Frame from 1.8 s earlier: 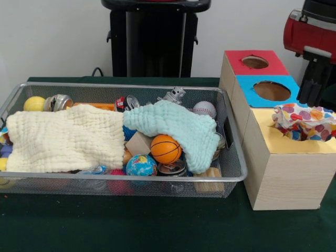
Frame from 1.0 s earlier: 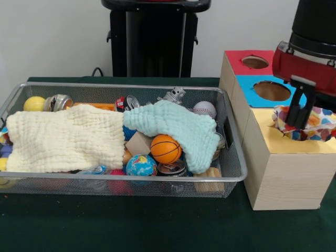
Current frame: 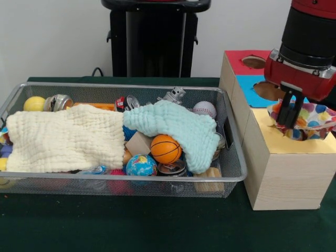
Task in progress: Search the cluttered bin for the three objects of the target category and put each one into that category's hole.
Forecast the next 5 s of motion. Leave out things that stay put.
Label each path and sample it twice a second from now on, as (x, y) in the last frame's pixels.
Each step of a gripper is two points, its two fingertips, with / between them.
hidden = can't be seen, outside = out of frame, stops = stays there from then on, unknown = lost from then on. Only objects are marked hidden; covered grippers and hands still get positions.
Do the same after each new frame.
polka-dot tissue paper: (303, 120) (308, 120) (309, 122) (310, 131) (308, 126) (306, 120) (306, 119) (307, 117) stops
gripper: (281, 124)/(281, 124) (304, 122)/(304, 122) (313, 125)/(313, 125) (299, 139)/(299, 139) (255, 144)/(255, 144) (221, 109)/(221, 109) (271, 87)/(271, 87) (296, 77)/(296, 77) (264, 90)/(264, 90) (253, 102)/(253, 102) (302, 79)/(302, 79)

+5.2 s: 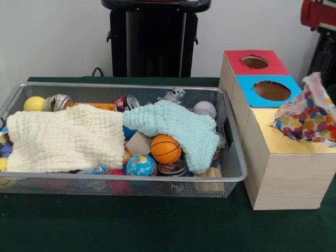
polka-dot tissue paper: (308, 114) (308, 115) (308, 118) (307, 121) (307, 122) (309, 117) stops
gripper: (316, 68)/(316, 68) (306, 70)/(306, 70) (301, 87)/(301, 87) (297, 101)/(297, 101) (290, 118)/(290, 118) (261, 139)/(261, 139) (240, 168)/(240, 168) (254, 160)/(254, 160) (271, 99)/(271, 99) (262, 25)/(262, 25) (258, 15)/(258, 15)

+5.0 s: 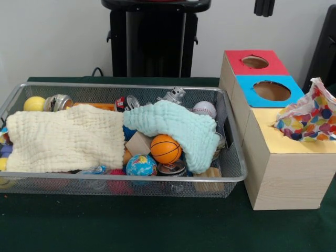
polka-dot tissue paper: (309, 115) (309, 115) (309, 115) (309, 115) (309, 115) (309, 119) (309, 124) stops
gripper: (258, 14)/(258, 14) (265, 25)/(265, 25) (289, 42)/(289, 42) (312, 58)/(312, 58) (311, 71)/(311, 71) (308, 88)/(308, 88) (308, 103)/(308, 103) (306, 112)/(306, 112) (298, 117)/(298, 117) (302, 125)/(302, 125) (296, 143)/(296, 143)

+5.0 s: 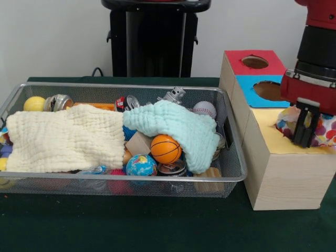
polka-dot tissue paper: (309, 127) (308, 125) (309, 121) (308, 120) (310, 120) (311, 123) (311, 124) (311, 122) (307, 116) (298, 107) (305, 115)
gripper: (296, 143)/(296, 143) (294, 145)/(294, 145) (292, 133)/(292, 133) (287, 128)/(287, 128) (284, 131)/(284, 131) (273, 156)/(273, 156) (276, 159)/(276, 159) (275, 154)/(275, 154) (277, 125)/(277, 125) (242, 109)/(242, 109) (217, 100)/(217, 100)

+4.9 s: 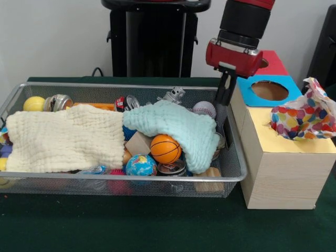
gripper: (218, 101)/(218, 101) (222, 89)/(222, 89) (252, 73)/(252, 73) (279, 70)/(279, 70) (295, 71)/(295, 71) (310, 78)/(310, 78) (330, 86)/(330, 86) outside (335, 108)/(335, 108) (332, 102)/(332, 102) outside

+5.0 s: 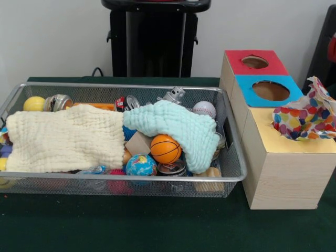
polka-dot tissue paper: (307, 114) (307, 114) (307, 114) (297, 112) (293, 111) (292, 111) (279, 119) (269, 127) (272, 129) (282, 128) (284, 126)
gripper: outside outside outside (318, 125)/(318, 125) (308, 127)/(308, 127) (308, 128)/(308, 128) (293, 131)/(293, 131) (274, 141)/(274, 141) (282, 143)/(282, 143) (305, 141)/(305, 141) (308, 138)/(308, 138)

